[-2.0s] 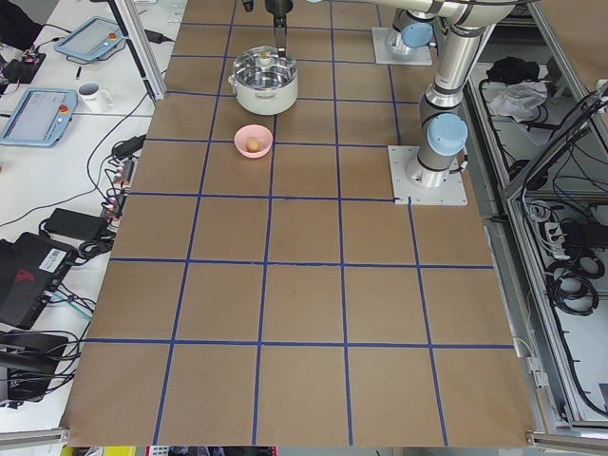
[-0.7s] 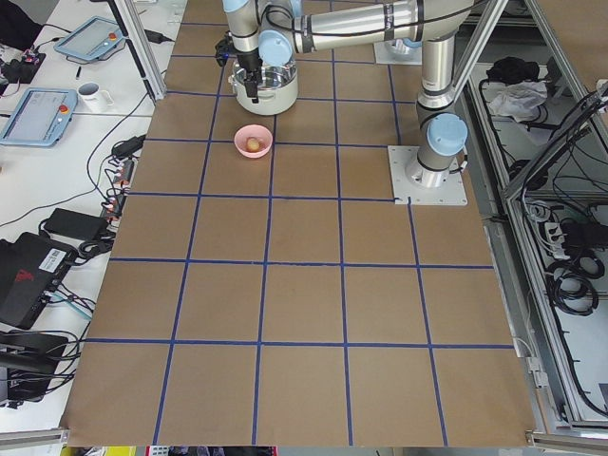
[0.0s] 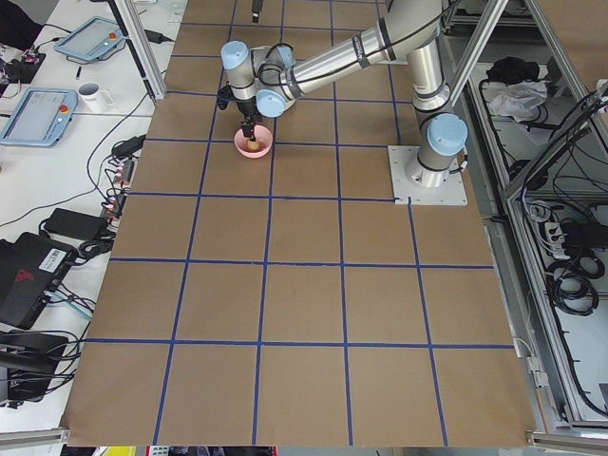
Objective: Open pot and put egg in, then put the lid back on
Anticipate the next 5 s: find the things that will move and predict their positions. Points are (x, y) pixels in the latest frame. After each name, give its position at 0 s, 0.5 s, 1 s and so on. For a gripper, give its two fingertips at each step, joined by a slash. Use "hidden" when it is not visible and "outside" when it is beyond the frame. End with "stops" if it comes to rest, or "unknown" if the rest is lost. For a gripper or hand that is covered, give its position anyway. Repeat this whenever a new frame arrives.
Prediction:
brown egg: (253, 144) (253, 144) (254, 144) (255, 144) (255, 144) (255, 144) (255, 144) (255, 142) (260, 110) (265, 78) (267, 71)
robot's left gripper: (254, 140)/(260, 122) (254, 144)/(260, 127) (252, 146)/(259, 129) (252, 151)/(258, 134) (253, 153)/(259, 136) (256, 156)/(261, 139) (257, 154)/(261, 143) (256, 150)/(259, 141) (253, 130)/(256, 121) (262, 85)/(264, 76) (269, 71)/(270, 62)
robot's right gripper: (254, 20)/(257, 9) (254, 48)/(260, 36) (258, 61)/(263, 49) (262, 62)/(265, 55) (262, 56)/(265, 49) (261, 25)/(264, 18) outside outside outside outside outside

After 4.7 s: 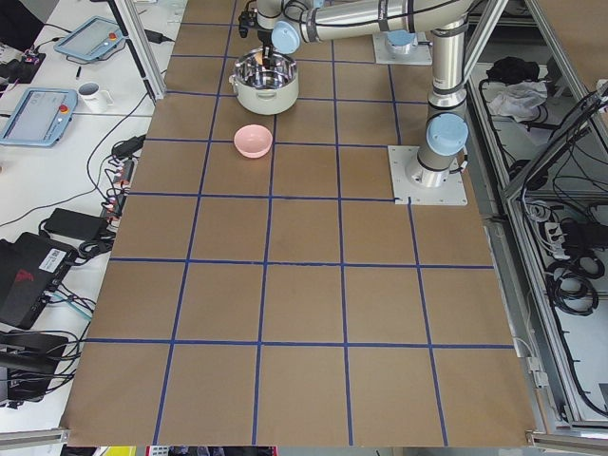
brown egg: (267, 65) (266, 75) (266, 81) stops
glass pot lid: hidden hidden hidden hidden hidden hidden hidden hidden (258, 32) (258, 44) (259, 55)
robot's left gripper: (266, 71)/(267, 62) (269, 77)/(270, 69) (267, 88)/(268, 80) (267, 90)/(268, 77) (268, 83)/(269, 66) (279, 59)/(279, 41) (286, 48)/(284, 29) (278, 69)/(279, 49) (277, 74)/(279, 56) stops
robot's right gripper: outside outside outside outside outside outside outside outside (257, 16)/(260, 10) (255, 40)/(259, 34) (254, 49)/(259, 44)

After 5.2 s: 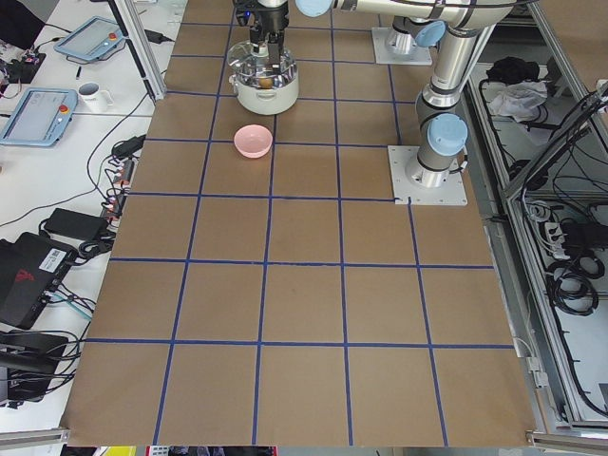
robot's right gripper: (256, 53)/(261, 47) (258, 57)/(262, 51) (259, 58)/(264, 52) (261, 59)/(266, 54) (261, 61)/(266, 54) (261, 60)/(266, 54) (261, 60)/(266, 54) (258, 58)/(267, 47) (259, 30)/(266, 19) outside outside

